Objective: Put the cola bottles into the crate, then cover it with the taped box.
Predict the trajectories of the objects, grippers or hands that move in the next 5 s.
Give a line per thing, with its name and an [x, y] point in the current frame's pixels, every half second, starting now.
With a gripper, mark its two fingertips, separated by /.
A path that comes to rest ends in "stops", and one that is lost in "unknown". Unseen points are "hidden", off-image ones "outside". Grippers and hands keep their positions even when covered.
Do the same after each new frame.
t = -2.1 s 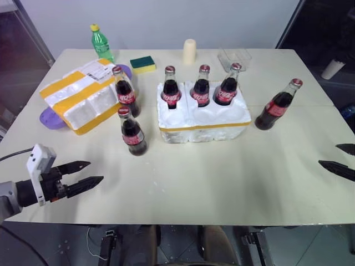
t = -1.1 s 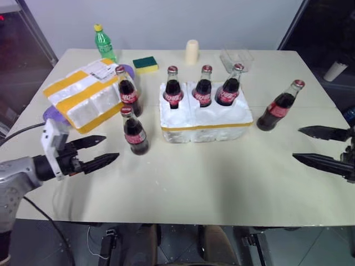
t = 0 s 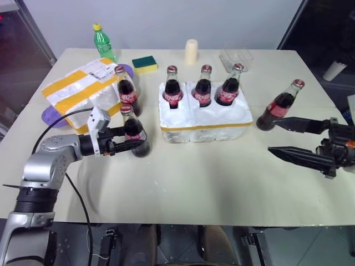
glass cola bottle: [135, 134] [174, 81] [197, 81] [204, 100] [206, 107] stops
glass cola bottle: [127, 94] [127, 94] [127, 94] [127, 94] [128, 94] [133, 92] [133, 92] [125, 89] [149, 73] [173, 94] [175, 109]
left gripper: [144, 142]/[136, 129] [185, 97]/[176, 81] [200, 91]/[189, 75] [196, 103]/[183, 85] [162, 98]/[144, 80] [136, 109]/[120, 96] [141, 102]/[125, 93] [140, 93]/[121, 86] [168, 81]/[152, 69] [188, 103]/[177, 89] [187, 114]/[176, 97]
right gripper: [268, 149]/[272, 122] [266, 147]/[274, 123] [261, 142]/[272, 119] [256, 136]/[270, 114] [250, 134]/[264, 113] [249, 130]/[264, 108] [248, 130]/[262, 109] [250, 131]/[264, 112] [252, 133]/[266, 114] [253, 135]/[271, 117] [261, 128]/[281, 114]

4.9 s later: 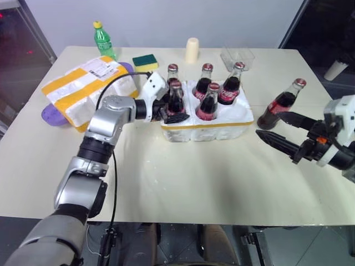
glass cola bottle: [277, 107] [277, 107] [277, 107] [277, 107] [270, 96] [253, 81] [241, 97] [235, 105] stops
left gripper: [190, 116]/[179, 100] [175, 109]/[168, 86] [187, 130]/[181, 100] [189, 129]/[182, 100] [185, 125]/[176, 98] [176, 120]/[165, 96] [172, 119]/[161, 95] [146, 119]/[130, 95] [79, 118]/[52, 97] [63, 125]/[41, 111] [66, 114]/[57, 108]
right gripper: [256, 131]/[275, 114] [280, 119]/[307, 114] [270, 113]/[295, 110] [265, 108]/[286, 104] [255, 98]/[274, 92] [237, 88]/[254, 79] [225, 106]/[239, 93] [228, 104]/[243, 90] [254, 92]/[272, 77] [262, 101]/[280, 85] [274, 110]/[292, 91]

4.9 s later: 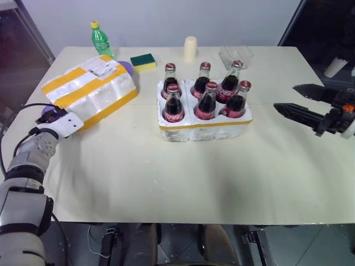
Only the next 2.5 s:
white foam box with yellow tape: [90, 93] [99, 82] [180, 42] [207, 59] [208, 82] [208, 86]
left gripper: [66, 117]/[55, 111] [68, 103]/[61, 97] [120, 59]/[116, 50] [145, 65]/[142, 57] [150, 97]/[145, 81] [122, 121]/[115, 98]
right gripper: [273, 105]/[293, 88] [275, 130]/[287, 105] [271, 126]/[284, 102] [269, 124]/[284, 104] [267, 122]/[283, 104] [271, 131]/[286, 111]

